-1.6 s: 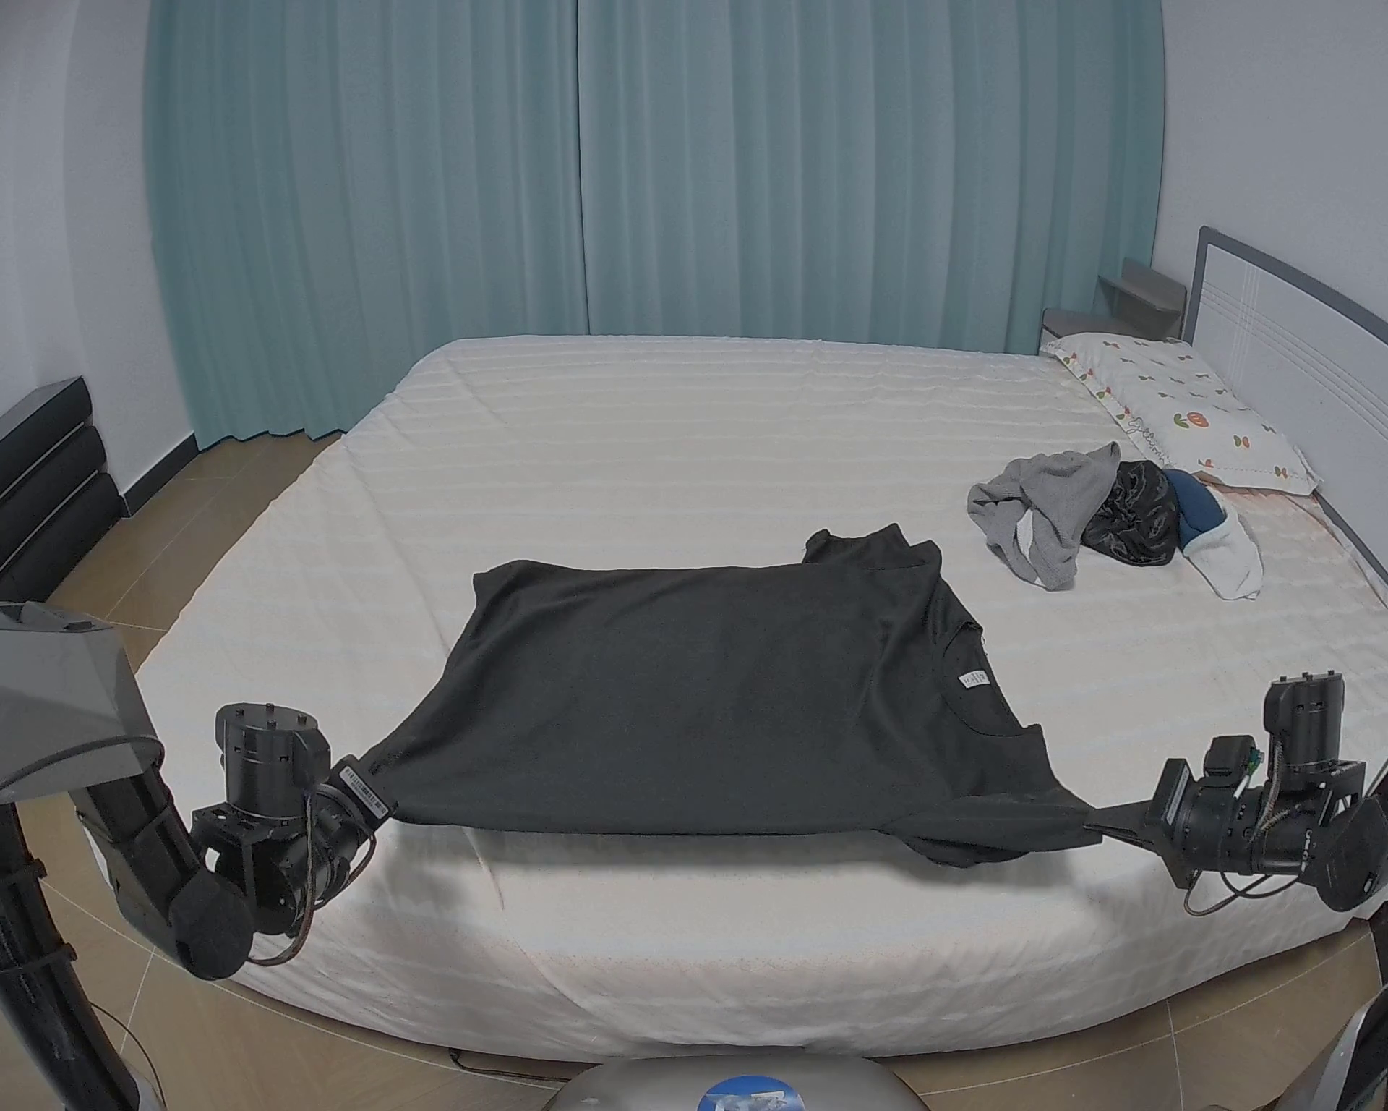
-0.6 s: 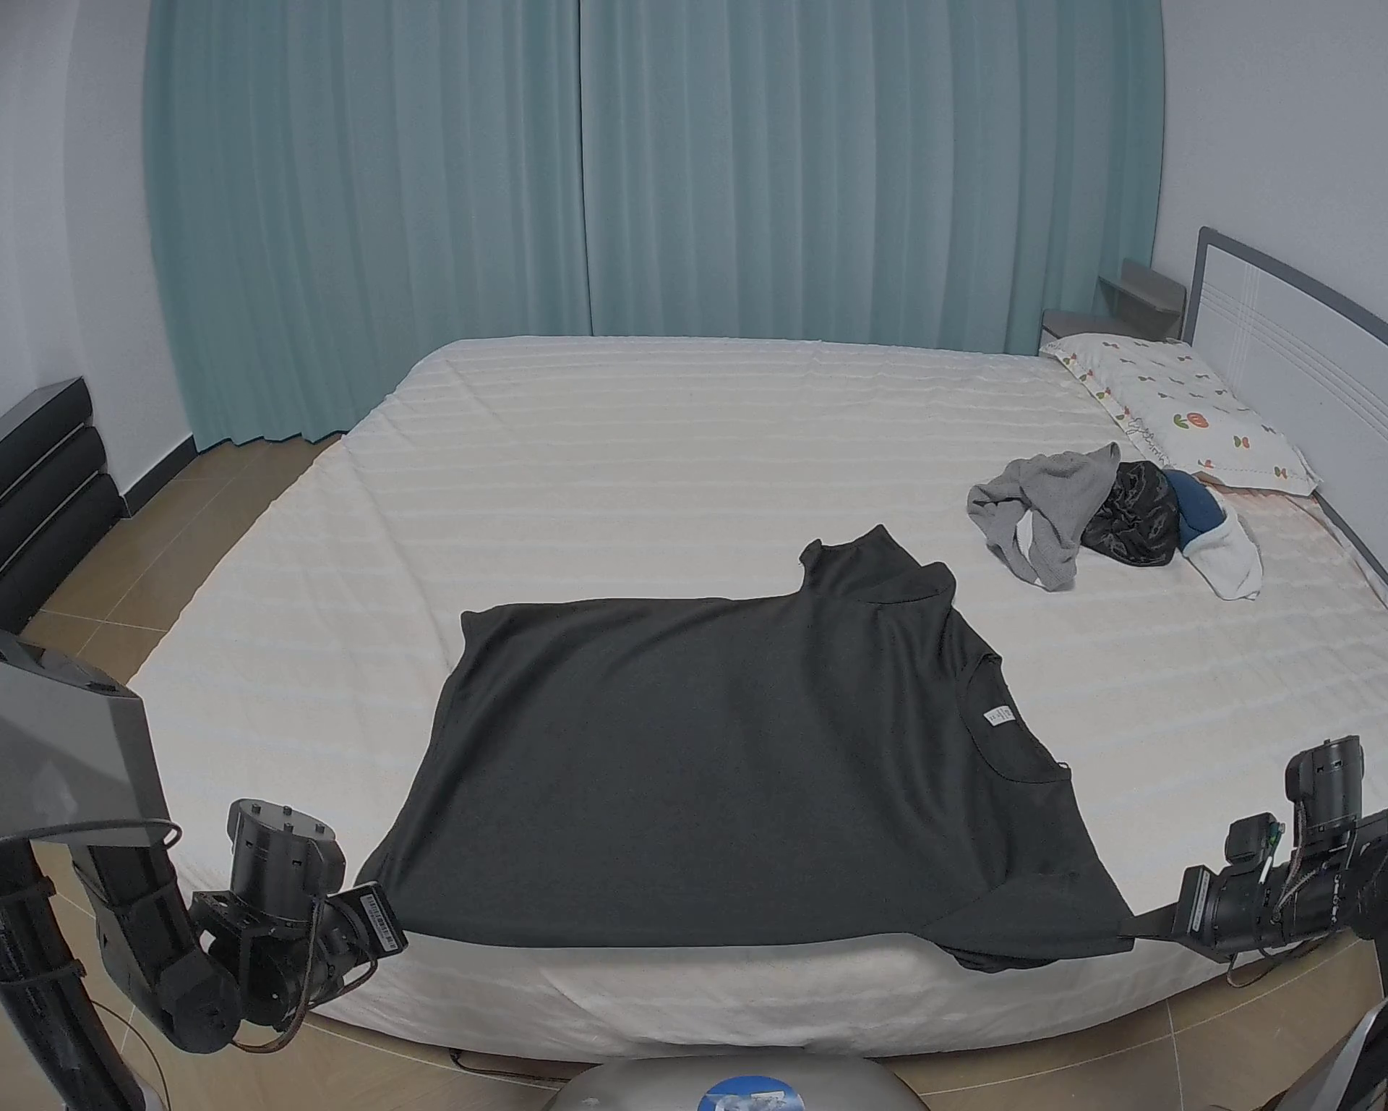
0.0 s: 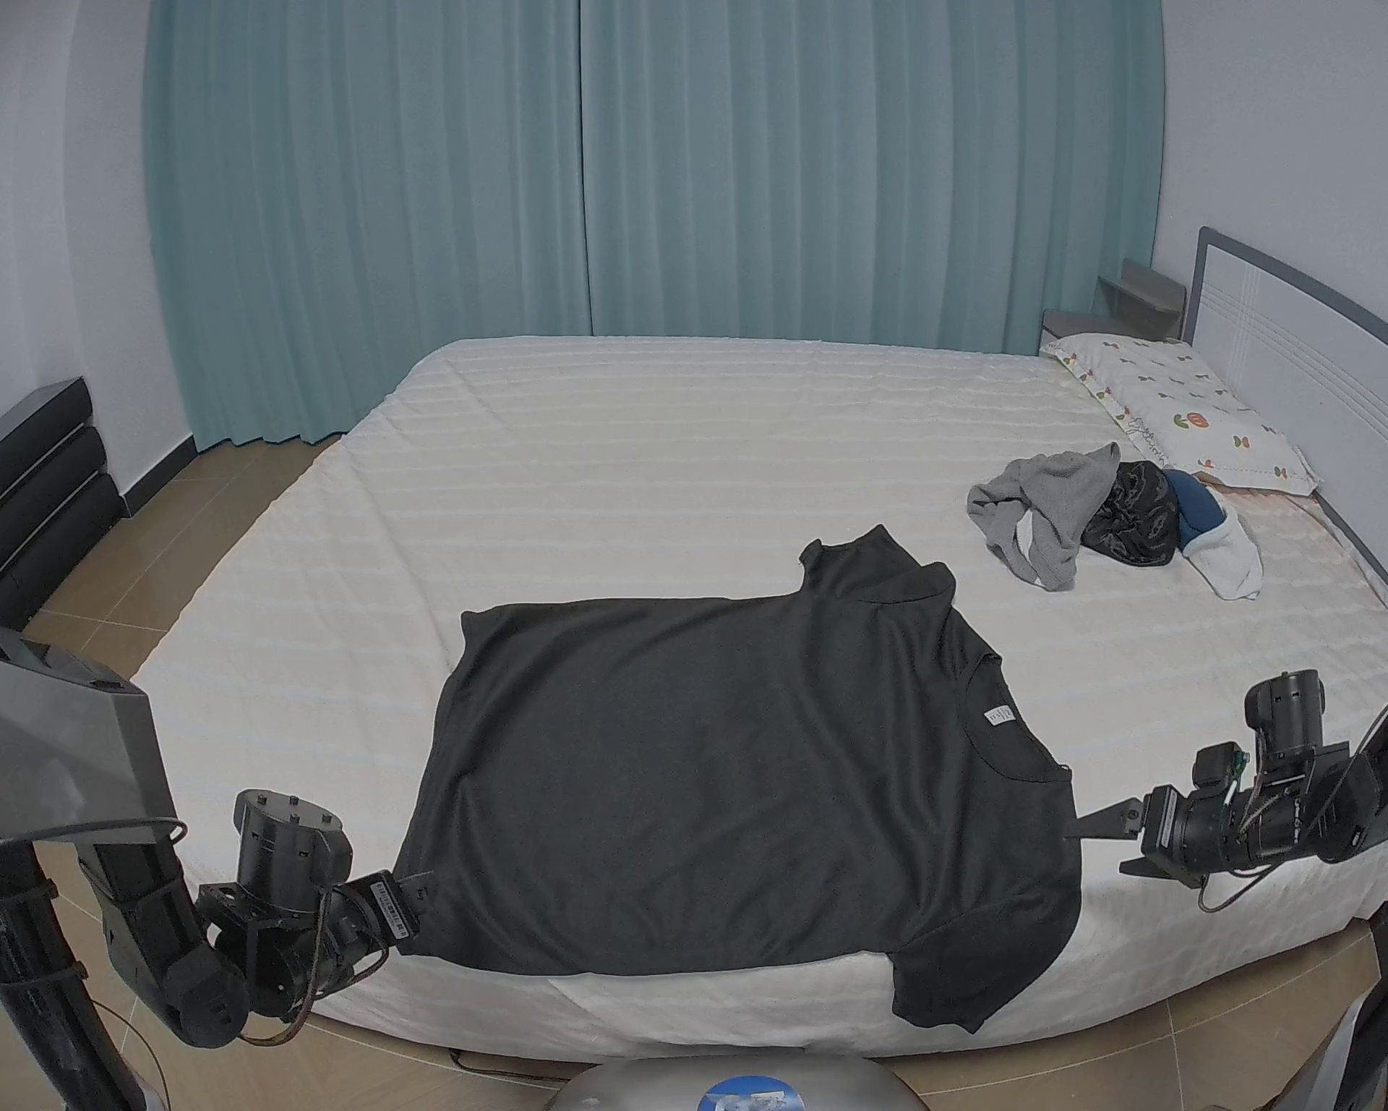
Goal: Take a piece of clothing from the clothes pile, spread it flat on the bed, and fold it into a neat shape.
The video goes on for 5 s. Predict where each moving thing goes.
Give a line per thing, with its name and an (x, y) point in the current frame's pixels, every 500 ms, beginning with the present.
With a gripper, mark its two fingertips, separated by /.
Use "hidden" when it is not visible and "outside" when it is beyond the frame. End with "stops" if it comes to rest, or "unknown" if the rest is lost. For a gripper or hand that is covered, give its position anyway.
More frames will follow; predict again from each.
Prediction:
black T-shirt: (748, 781) (759, 781) (769, 787) (774, 814) (776, 831) (776, 831) (776, 831) (776, 831) (776, 828) (773, 819) (769, 810)
robot's left gripper: (338, 913)/(430, 884) (330, 879)/(411, 832) (333, 871)/(406, 813) (347, 854)/(412, 788) (361, 785)/(423, 713) (421, 678)/(478, 606) (456, 665)/(514, 604) (466, 674)/(525, 619) (487, 649)/(492, 644) (470, 605)/(472, 602) (452, 586)/(455, 583)
robot's right gripper: (1069, 830)/(1123, 864) (1039, 756)/(1080, 814) (1049, 748)/(1085, 813) (1050, 749)/(1085, 814) (1048, 750)/(1083, 815) (1047, 747)/(1081, 812) (1039, 750)/(1072, 815) (1030, 759)/(1064, 824) (1027, 759)/(1062, 823) (1032, 740)/(1063, 806) (1054, 693)/(1082, 762)

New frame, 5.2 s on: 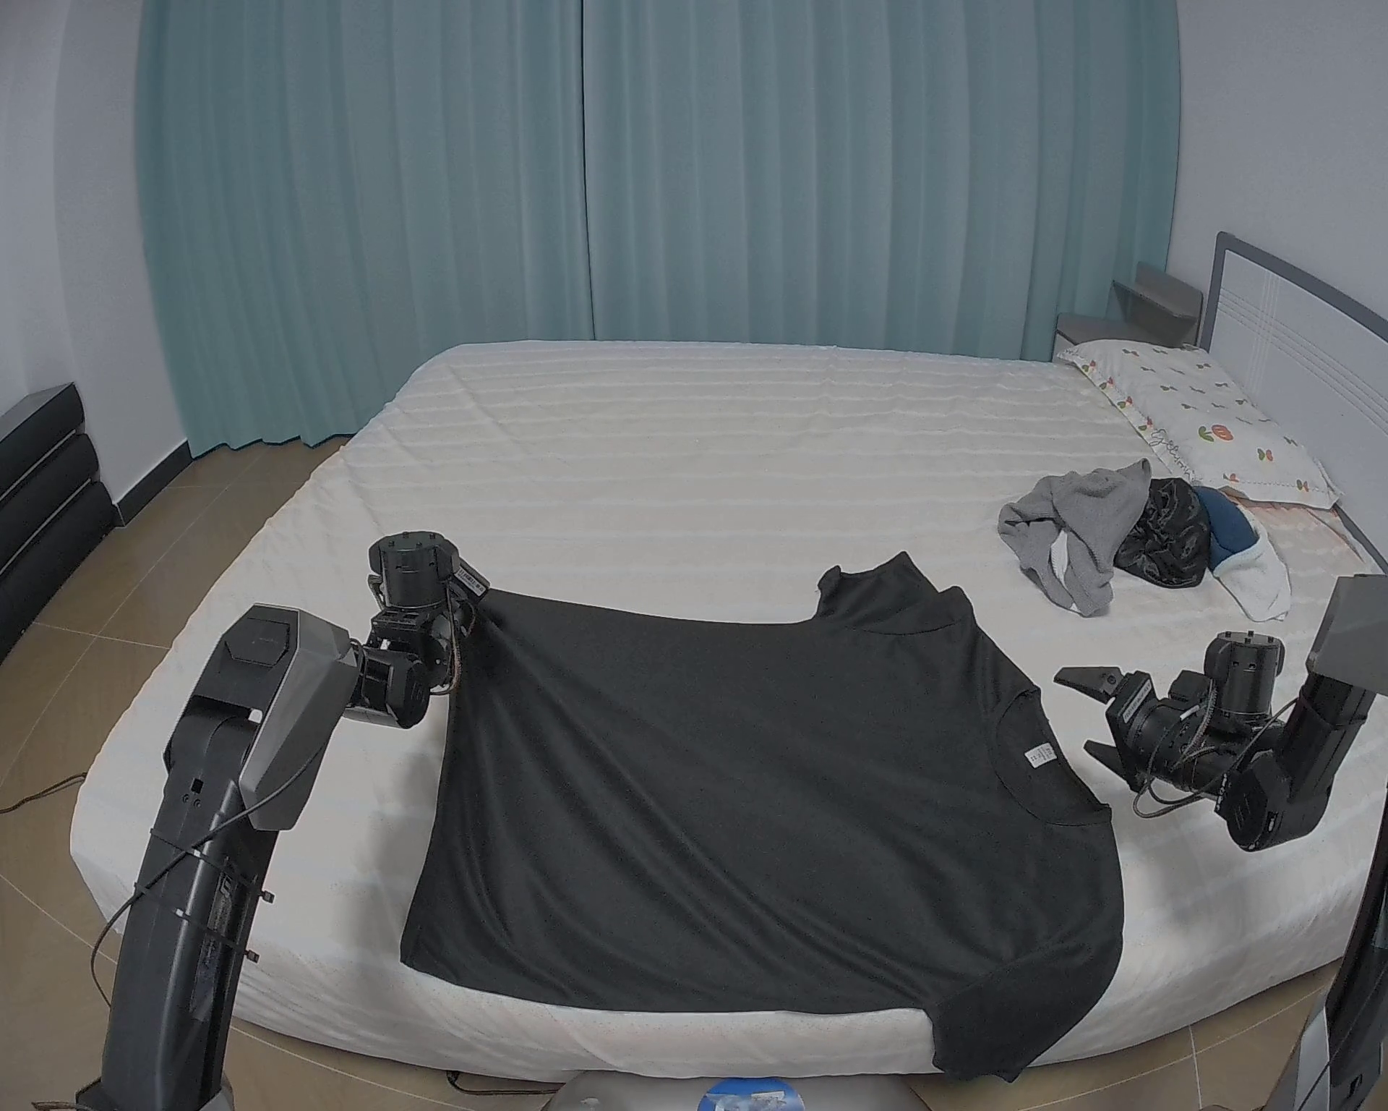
black T-shirt: (768, 807) (759, 805) (759, 807) (759, 808) (759, 803) (758, 779) (757, 768) (755, 768) (752, 769) (747, 774) (742, 778)
robot's left gripper: (446, 586)/(449, 583) (431, 588)/(433, 584) (432, 600)/(447, 582) (402, 643)/(448, 579) (371, 727)/(420, 656) (361, 881)/(416, 811) (384, 899)/(446, 834) (412, 889)/(437, 865) (397, 912)/(401, 910) (377, 931)/(382, 929) (363, 949)/(367, 947)
robot's right gripper: (1060, 675)/(1087, 743) (1059, 677)/(1088, 742) (1056, 686)/(1086, 751) (1057, 689)/(1086, 753) (1060, 692)/(1089, 757) (1063, 696)/(1091, 762) (1063, 697)/(1091, 764) (1063, 697)/(1090, 764) (1067, 698)/(1094, 766) (1066, 708)/(1102, 767) (1052, 802)/(1103, 839)

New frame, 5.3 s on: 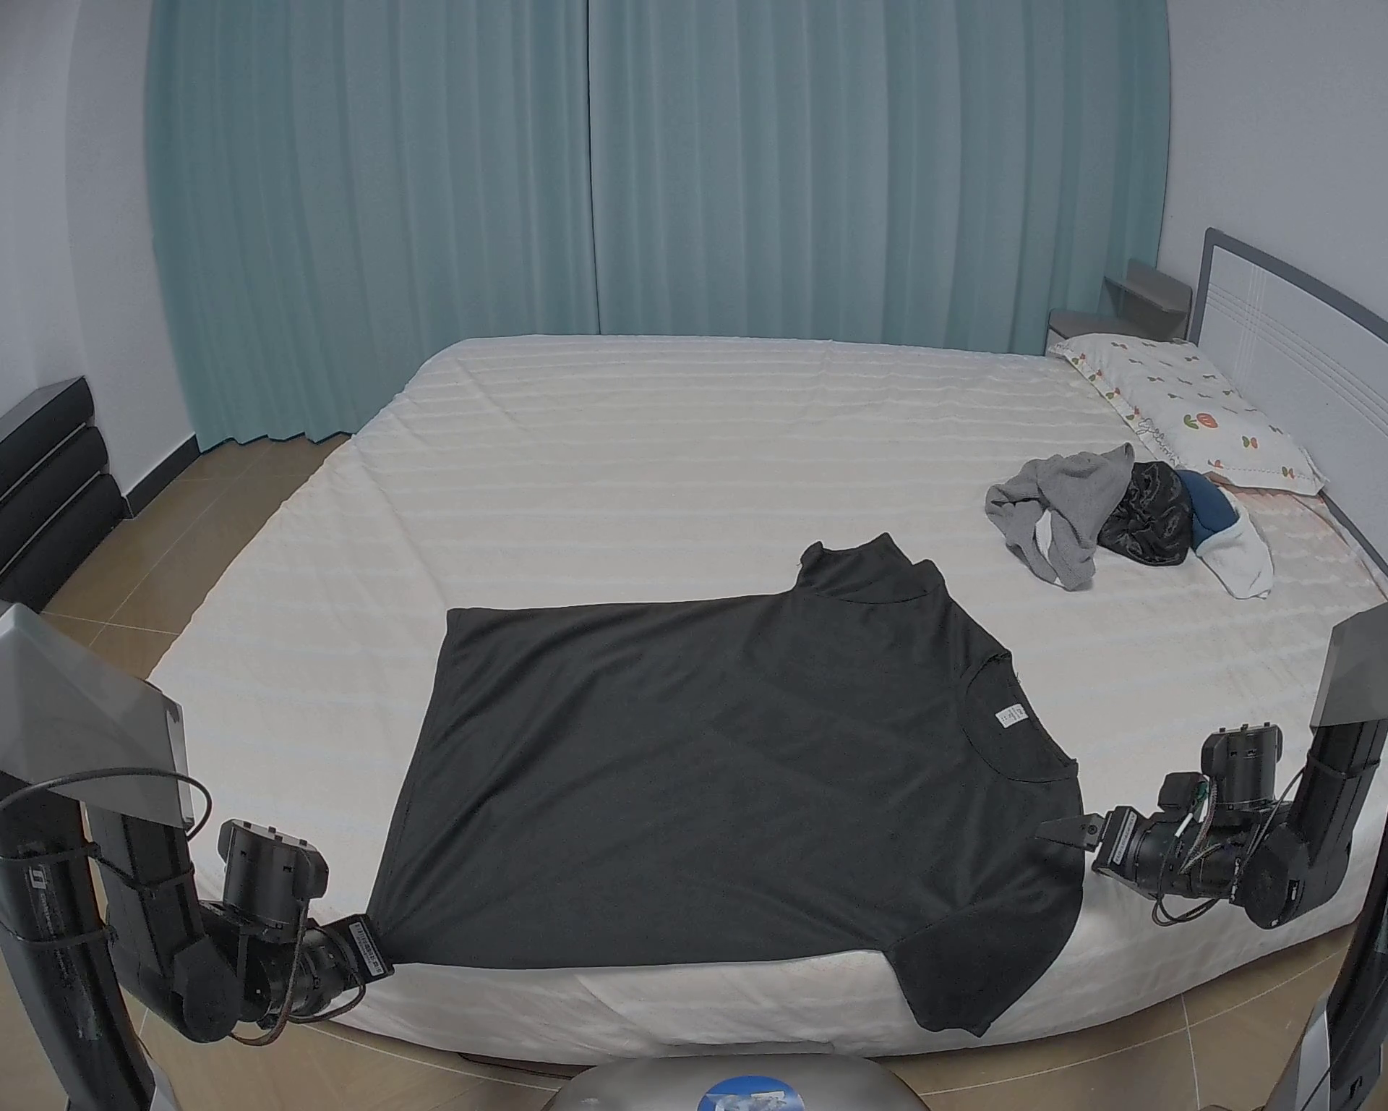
black T-shirt: (740, 781) (740, 781) (742, 781) (746, 783) (744, 785) (756, 785) (767, 785) (780, 801) (793, 826) (780, 834) (749, 839)
robot's left gripper: (361, 954)/(366, 952) (363, 956)/(367, 954) (363, 955)/(368, 954) (366, 958)/(371, 956) (345, 964)/(395, 947) (318, 930)/(401, 896) (311, 907)/(389, 865) (317, 894)/(391, 847) (339, 905)/(414, 856) (354, 915)/(430, 865) (360, 895)/(434, 841)
robot's right gripper: (1041, 827)/(1095, 861) (1060, 856)/(1063, 857) (1079, 866)/(1082, 867) (1096, 877)/(1099, 878) (1079, 862)/(1112, 878) (1089, 765)/(1136, 807) (1061, 734)/(1111, 774) (1043, 713)/(1093, 752) (1020, 700)/(1073, 738) (1015, 687)/(1068, 727) (993, 639)/(1050, 682)

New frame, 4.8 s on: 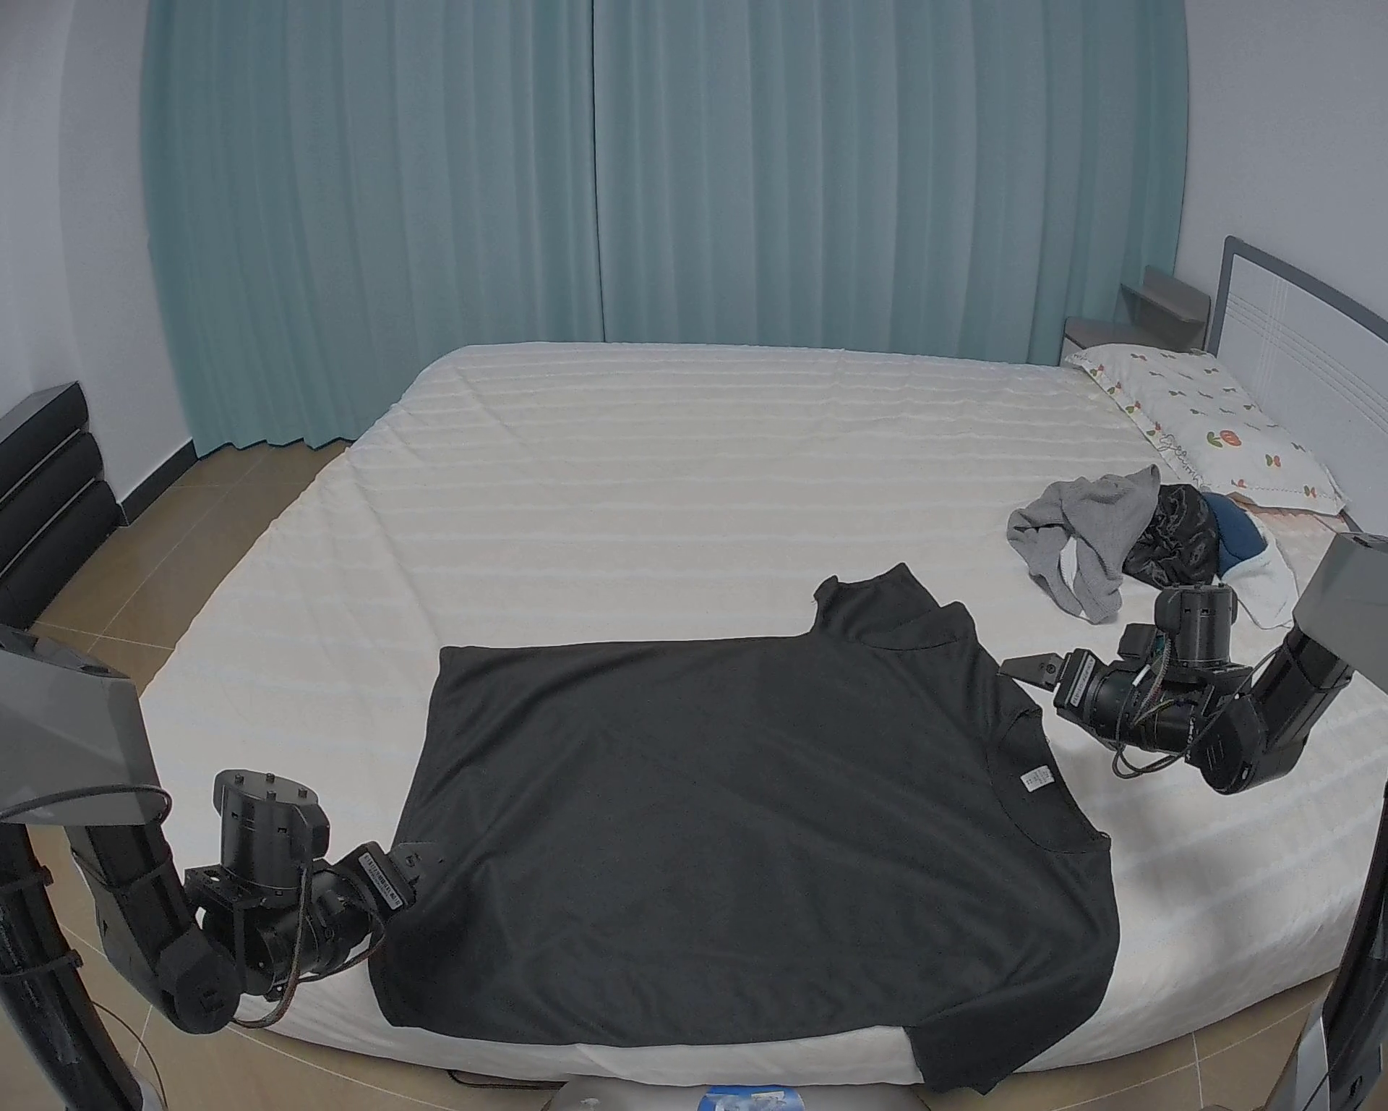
robot's left gripper: (359, 907)/(434, 856) (360, 858)/(431, 800) (363, 796)/(426, 732) (370, 741)/(430, 675) (380, 695)/(436, 629) (386, 697)/(438, 633) (390, 697)/(441, 633) (398, 681)/(450, 618) (449, 660)/(452, 656) (424, 615)/(427, 611) (429, 601)/(432, 598)
robot's right gripper: (1004, 666)/(1059, 707) (968, 618)/(1026, 659) (977, 652)/(1024, 687) (1009, 686)/(1012, 688) (996, 675)/(1045, 710) (961, 607)/(1016, 649) (951, 624)/(959, 630) (965, 607)/(968, 609) (969, 610)/(972, 612) (979, 590)/(981, 592) (989, 573)/(992, 575)

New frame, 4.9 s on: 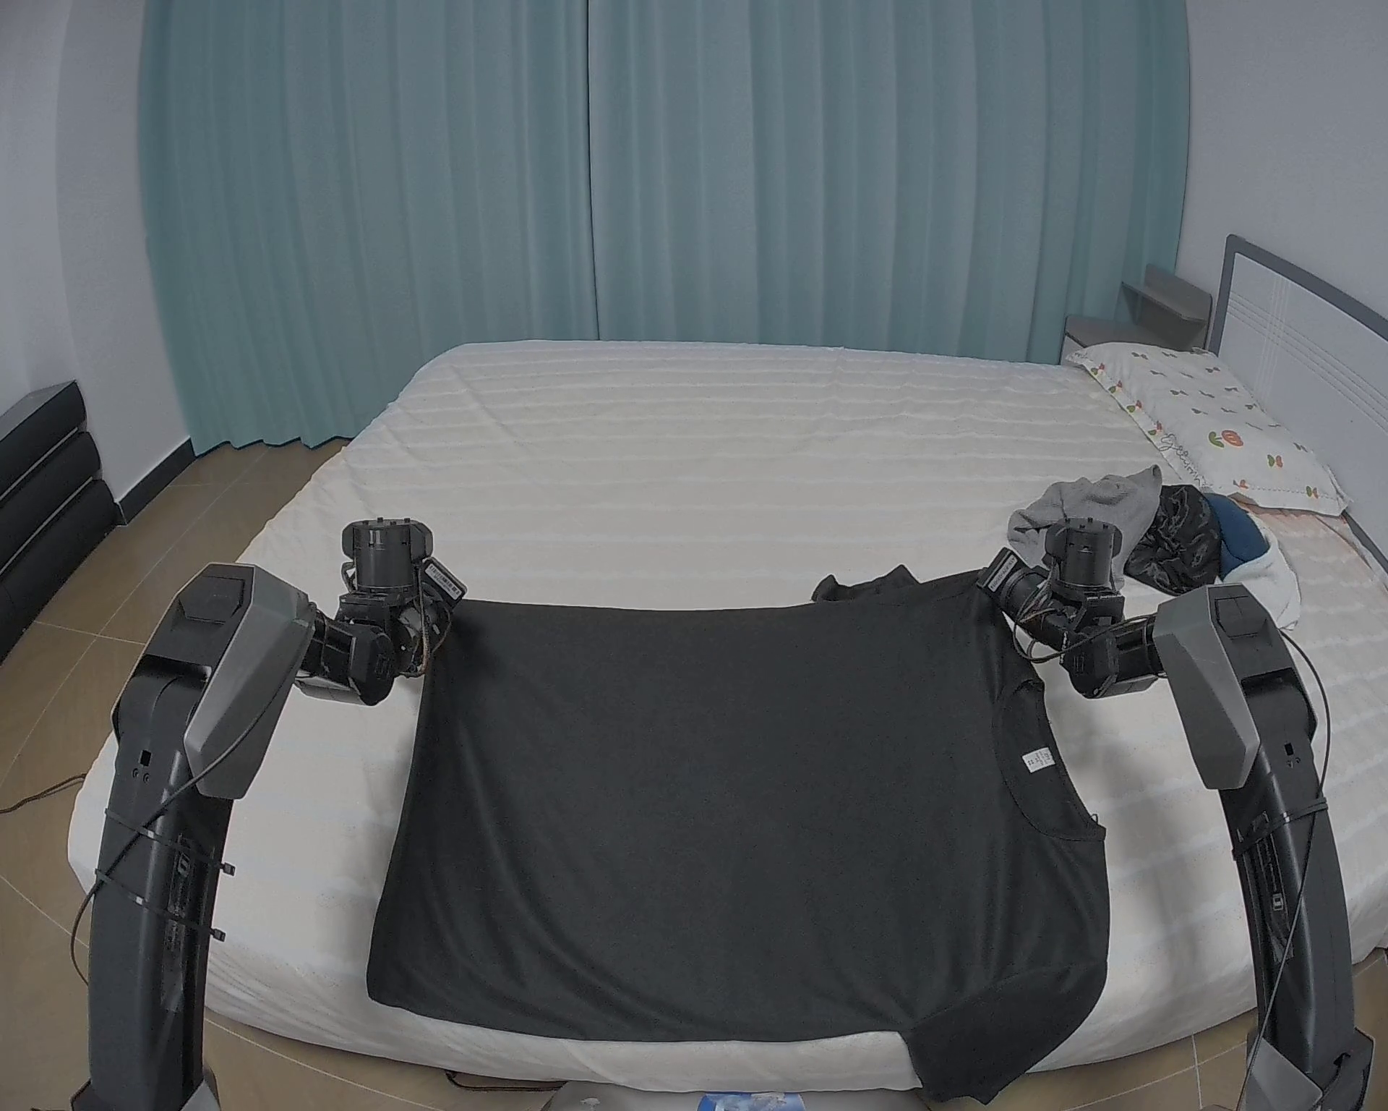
black T-shirt: (744, 822) (744, 820) (744, 827) (744, 819) (744, 812) (748, 766) (748, 754) stops
robot's left gripper: (428, 602)/(431, 599) (435, 596)/(438, 593) (414, 637)/(459, 585) (371, 676)/(425, 612) (336, 792)/(397, 723) (350, 897)/(411, 834) (384, 892)/(453, 836) (411, 876)/(421, 866) (402, 882)/(407, 878) (397, 887)/(402, 883) (394, 890)/(398, 886)
robot's right gripper: (989, 571)/(991, 574) (988, 581)/(990, 584) (971, 561)/(1017, 607) (1015, 591)/(1062, 646) (1059, 676)/(1103, 737) (1075, 755)/(1111, 818) (1076, 765)/(1111, 829) (1079, 752)/(1111, 818) (1076, 767)/(1111, 828) (1050, 789)/(1097, 838) (1054, 801)/(1060, 810)

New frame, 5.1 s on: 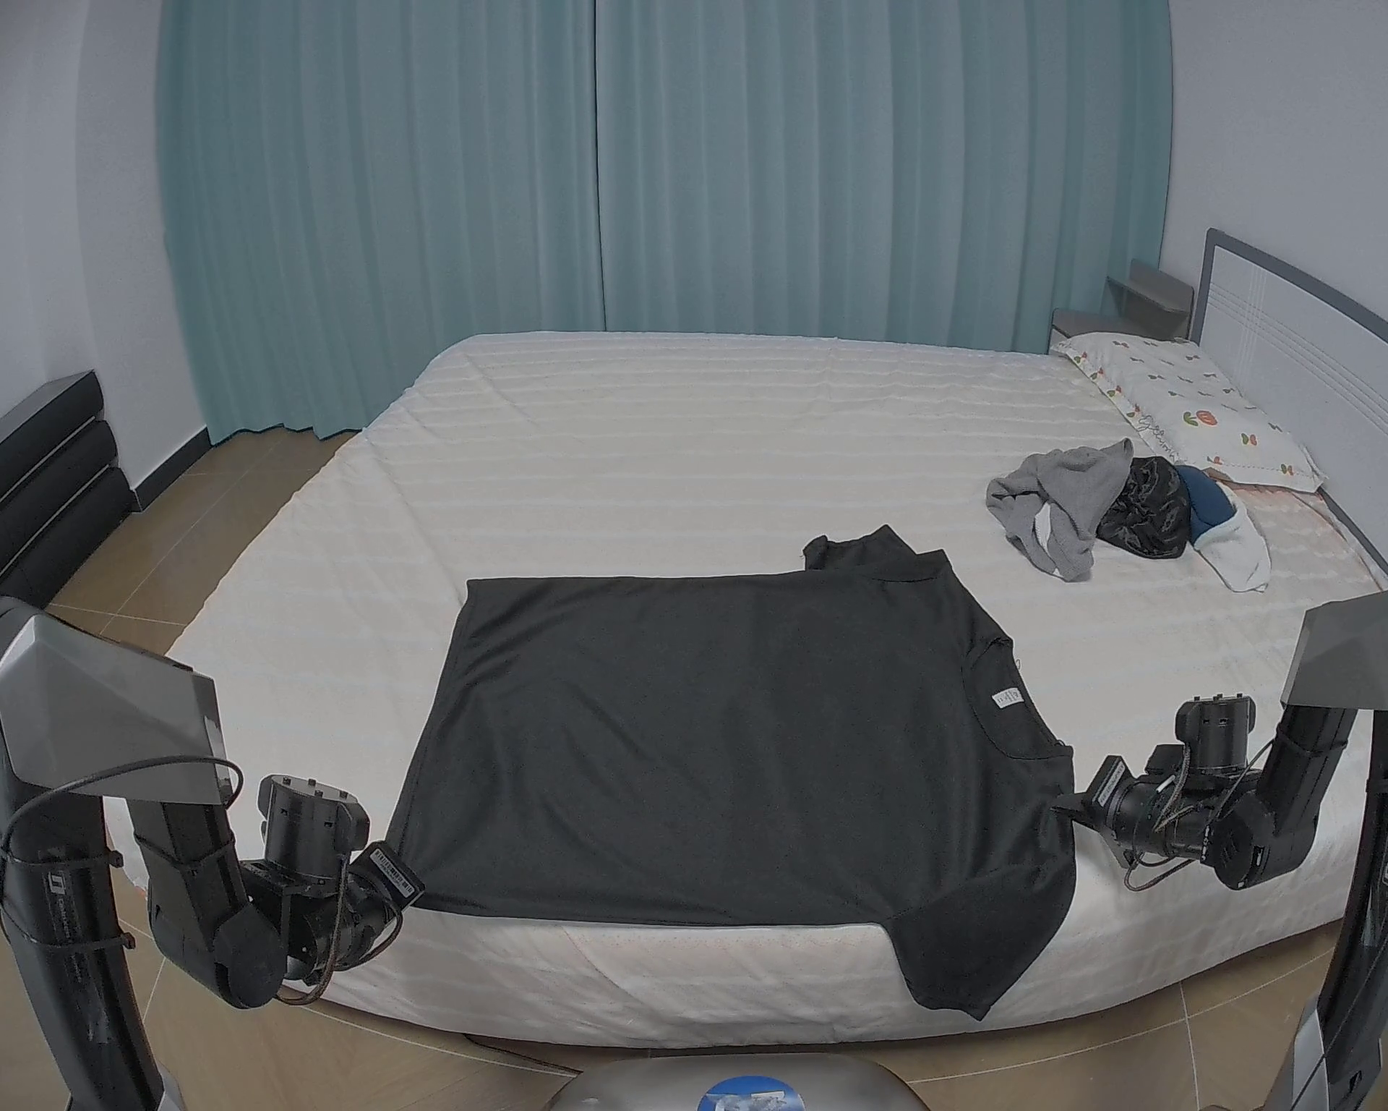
robot's left gripper: (393, 891)/(398, 887) (394, 890)/(398, 885) (396, 887)/(400, 883) (396, 887)/(400, 882) (396, 889)/(401, 884) (397, 889)/(401, 885) (397, 888)/(401, 884) (389, 871)/(393, 866) (374, 886)/(379, 883) (371, 898)/(376, 895) (361, 920)/(367, 917)
robot's right gripper: (1057, 801)/(1059, 804) (1061, 741)/(1064, 744) (1035, 702)/(1070, 751) (1038, 797)/(1082, 840) (1027, 837)/(1070, 872) (1012, 841)/(1055, 876) (1045, 860)/(1047, 862) (1078, 863)/(1080, 865) (1093, 902)/(1095, 903) (1096, 939)/(1098, 940) (1106, 955)/(1109, 955)

